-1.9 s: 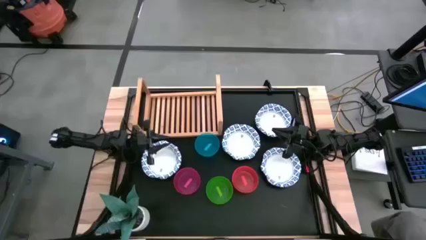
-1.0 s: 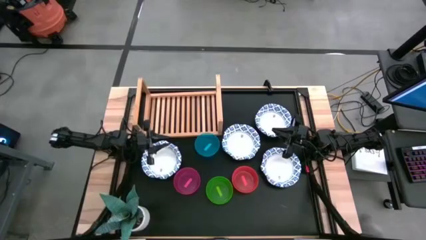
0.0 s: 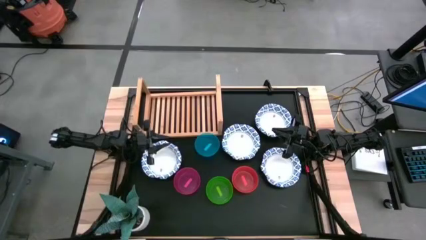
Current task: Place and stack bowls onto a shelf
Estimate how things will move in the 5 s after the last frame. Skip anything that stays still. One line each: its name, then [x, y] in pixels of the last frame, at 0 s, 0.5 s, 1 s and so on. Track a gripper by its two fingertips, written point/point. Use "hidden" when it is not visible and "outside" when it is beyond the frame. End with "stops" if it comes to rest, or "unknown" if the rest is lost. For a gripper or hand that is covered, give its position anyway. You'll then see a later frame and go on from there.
left gripper: [170, 143]/[170, 137] [170, 143]/[170, 137] [170, 143]/[170, 137] [170, 143]/[170, 137] [162, 140]/[163, 135] [159, 142]/[161, 136] [177, 150]/[180, 143] [186, 148]/[186, 141] stops
right gripper: [272, 130]/[272, 129] [272, 130]/[272, 129] [272, 130]/[272, 129] [272, 135]/[272, 133] [274, 131]/[274, 129] [271, 127]/[271, 125] [255, 134]/[255, 132] [231, 138]/[231, 135] [214, 148]/[213, 142] [210, 152]/[209, 146] [210, 155]/[208, 147]

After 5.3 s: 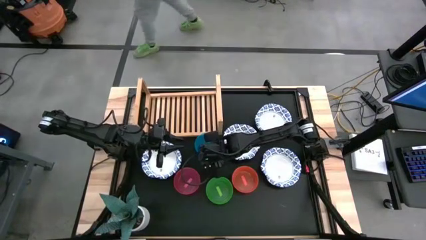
teal plastic bowl: [207, 145] [207, 145] [205, 142] [195, 125] [197, 101] [200, 103] [201, 104] stops
left gripper: [184, 146]/[185, 139] [184, 146]/[185, 139] [184, 146]/[185, 138] [182, 144]/[183, 137] [180, 144]/[180, 137] [180, 144]/[180, 137] [180, 144]/[181, 137] [182, 145]/[183, 138] [187, 148]/[188, 141] [197, 151]/[197, 145] [196, 161]/[195, 155]
right gripper: [211, 155]/[208, 149] [210, 154]/[208, 151] [208, 151]/[207, 149] [199, 135]/[199, 133] [200, 111]/[200, 109] [203, 112]/[202, 110] [204, 113]/[202, 110] [208, 120]/[205, 115] [214, 135]/[212, 129] [232, 144]/[232, 137] [242, 144]/[242, 138]

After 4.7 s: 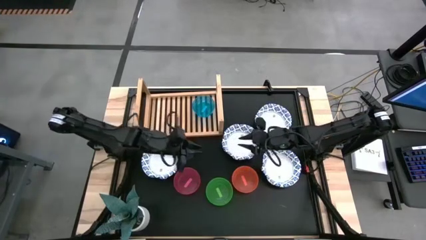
blue and white patterned bowl: [161, 160] [161, 160] [161, 160] [161, 160] [161, 159] [162, 157] [164, 149] [171, 125] [172, 108] stops
left gripper: [202, 152]/[202, 147] [191, 167]/[191, 161] [182, 167]/[184, 162] [176, 167]/[179, 163] [174, 165]/[177, 165] [174, 163]/[175, 164] [174, 156]/[176, 157] [176, 137]/[178, 138] [176, 120]/[177, 121] stops

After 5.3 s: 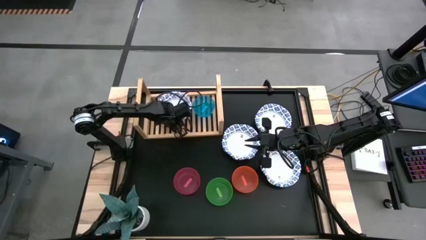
magenta plastic bowl: [187, 181] [187, 181] [187, 181] [187, 181] [187, 181] [187, 181] [187, 181] [189, 163] [192, 141] [195, 121] [199, 104]
left gripper: [176, 119]/[178, 121] [176, 117]/[182, 121] [184, 139]/[188, 137] [195, 161]/[197, 154] [192, 165]/[195, 159] [184, 171]/[188, 166] [176, 177]/[182, 174] [177, 162]/[182, 159] [181, 140]/[185, 139] [185, 120]/[187, 119] [190, 106]/[192, 104]

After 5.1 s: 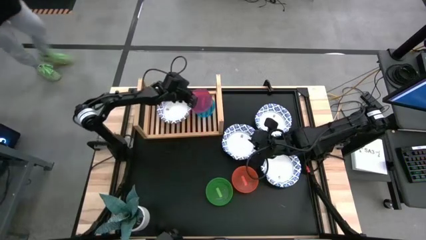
left gripper: [191, 103]/[192, 101] [192, 104]/[193, 102] [193, 105]/[195, 104] [194, 105]/[196, 104] [194, 105]/[195, 104] [193, 106]/[196, 104] [193, 108]/[199, 104] [196, 115]/[202, 110] [202, 149]/[204, 143] [214, 163]/[217, 157] [226, 151]/[230, 147]
right gripper: [250, 141]/[251, 136] [250, 141]/[251, 136] [250, 141]/[251, 136] [250, 141]/[251, 136] [250, 141]/[251, 136] [249, 140]/[251, 135] [249, 139]/[250, 135] [249, 139]/[250, 135] [248, 145]/[250, 140] [242, 152]/[244, 147] [246, 154]/[247, 147]

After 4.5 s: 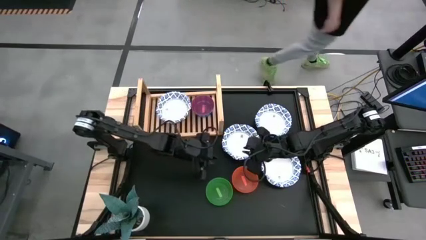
blue and white patterned bowl: [241, 141] [241, 141] [242, 141] [239, 144] [226, 146] [198, 131] [179, 112] [171, 102] [172, 104] stops
left gripper: [214, 163]/[217, 157] [226, 151]/[230, 147] [230, 148]/[232, 147] [227, 150]/[229, 149] [214, 151]/[215, 149] [187, 137]/[188, 135] [170, 121]/[172, 119] [166, 113]/[168, 111] [167, 117]/[171, 113] [178, 129]/[182, 124] [192, 144]/[195, 138]

